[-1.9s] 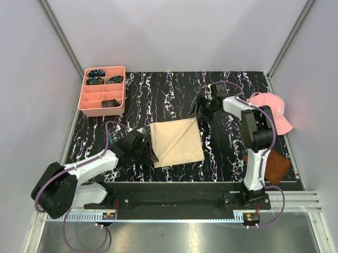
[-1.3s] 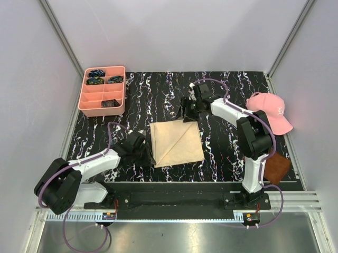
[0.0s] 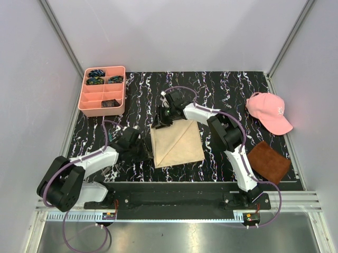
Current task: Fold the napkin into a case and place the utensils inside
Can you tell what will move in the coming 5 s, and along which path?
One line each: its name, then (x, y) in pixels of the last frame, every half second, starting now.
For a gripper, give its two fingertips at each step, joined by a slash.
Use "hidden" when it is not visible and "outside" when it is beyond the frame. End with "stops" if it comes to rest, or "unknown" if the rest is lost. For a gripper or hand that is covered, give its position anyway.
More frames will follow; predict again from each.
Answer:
robot's left gripper: (150, 158)/(153, 157) (151, 157)/(153, 156) (151, 157)/(153, 156) (162, 149)/(164, 148) (161, 158)/(162, 157) (157, 155)/(162, 153) (126, 137)/(134, 132) (114, 145)/(122, 138) stops
robot's right gripper: (153, 127)/(156, 128) (154, 127)/(154, 127) (151, 129)/(156, 130) (167, 115)/(174, 117) (184, 120)/(186, 121) (184, 117)/(191, 121) (161, 135)/(173, 134) (150, 159)/(157, 156) (152, 159)/(158, 157) (153, 162)/(158, 160) (159, 162)/(159, 162)

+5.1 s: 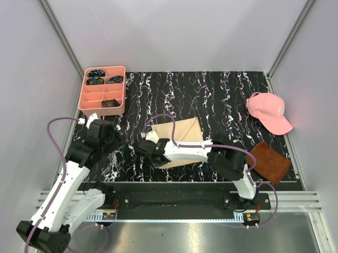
beige cloth napkin: (179, 143) (183, 143) (183, 143) (183, 143) (184, 143) (184, 143) (185, 143) (185, 143) (182, 143) (140, 141) (136, 149)
robot's left gripper: (116, 145)/(125, 138) (131, 145)/(140, 139) (133, 143)/(142, 138) (143, 144)/(153, 137) (153, 146)/(161, 138) (153, 142)/(161, 135) (156, 140)/(163, 134) (157, 138)/(161, 135) (158, 133)/(158, 133) (126, 110)/(126, 110) (156, 127)/(156, 127)
robot's right gripper: (161, 163)/(161, 163) (167, 166)/(172, 163) (167, 167)/(172, 164) (170, 166)/(170, 166) (171, 167)/(171, 167) (172, 165)/(172, 165) (172, 163)/(172, 163) (172, 163)/(172, 163) (171, 163)/(171, 163) (127, 155)/(127, 155) (158, 166)/(158, 166)

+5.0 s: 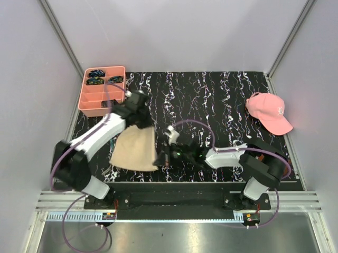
beige cloth napkin: (135, 149) (151, 154) (159, 154) (161, 154) (165, 151) (168, 149) (170, 148) (172, 145) stops
robot's left gripper: (153, 124)/(153, 124) (175, 131)/(176, 131) (182, 113)/(188, 111) (152, 126)/(161, 123) (137, 138)/(146, 134) (141, 134)/(148, 130) (143, 131)/(146, 128) (139, 129)/(146, 124) (120, 123)/(130, 115) (116, 130)/(126, 123) (114, 131)/(125, 124)
robot's right gripper: (154, 164)/(154, 164) (175, 169)/(175, 169) (186, 168)/(190, 169) (183, 140)/(194, 141) (189, 133)/(189, 133) (190, 129)/(196, 129) (191, 127)/(191, 127) (192, 122)/(201, 122) (160, 136)/(174, 134) (144, 150)/(155, 148) (146, 153)/(154, 151)

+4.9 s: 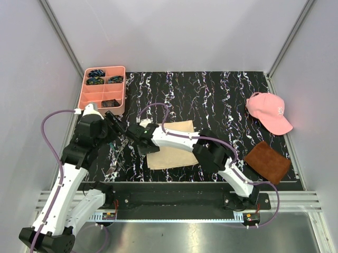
beige cloth napkin: (172, 145) (174, 145) (176, 146) (181, 146) (182, 145) (183, 145) (185, 145) stops
robot's left gripper: (115, 132)/(126, 125) (113, 132)/(124, 124) (124, 134)/(134, 128) (142, 138)/(151, 132) (151, 135)/(160, 126) (163, 128)/(166, 125) (170, 128)/(172, 126) (172, 129)/(175, 127) stops
robot's right gripper: (145, 153)/(154, 151) (151, 153)/(151, 153) (159, 151)/(159, 151) (167, 148)/(167, 148) (172, 148)/(172, 148) (176, 148)/(176, 148) (178, 150)/(178, 150) (179, 150)/(188, 152) (175, 159)/(187, 160) (176, 161)/(188, 159) (182, 162)/(185, 161)

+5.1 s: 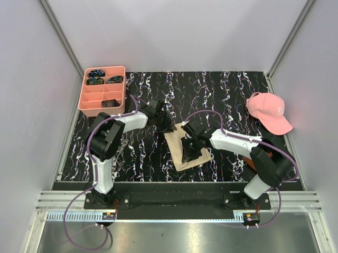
robot's left gripper: (174, 131)/(176, 129) (176, 130)/(179, 128) (171, 121)/(175, 120) (173, 125)/(175, 125) (174, 125)/(178, 124) (171, 124)/(181, 121) (172, 121)/(180, 122) (174, 118)/(181, 121) (173, 122)/(178, 124) (172, 124)/(177, 126) (173, 125)/(174, 126)

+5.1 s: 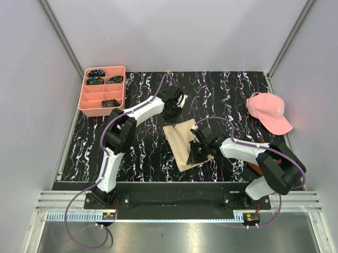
robot's left gripper: (174, 125)/(174, 125) (173, 124)/(173, 124) (175, 122)/(175, 122) (175, 121)/(176, 121) (165, 111)/(176, 111) (177, 148)/(183, 149) (177, 146)/(188, 147) (182, 141)/(187, 141) (179, 144)/(184, 143) stops
robot's right gripper: (188, 163)/(188, 163) (187, 163)/(187, 163) (185, 158)/(193, 158) (191, 161)/(191, 161) (190, 161)/(190, 161) (190, 158)/(194, 159) (192, 152)/(196, 152) (190, 153)/(190, 153) (189, 156)/(190, 157) (188, 160)/(190, 161) (188, 161)/(188, 161)

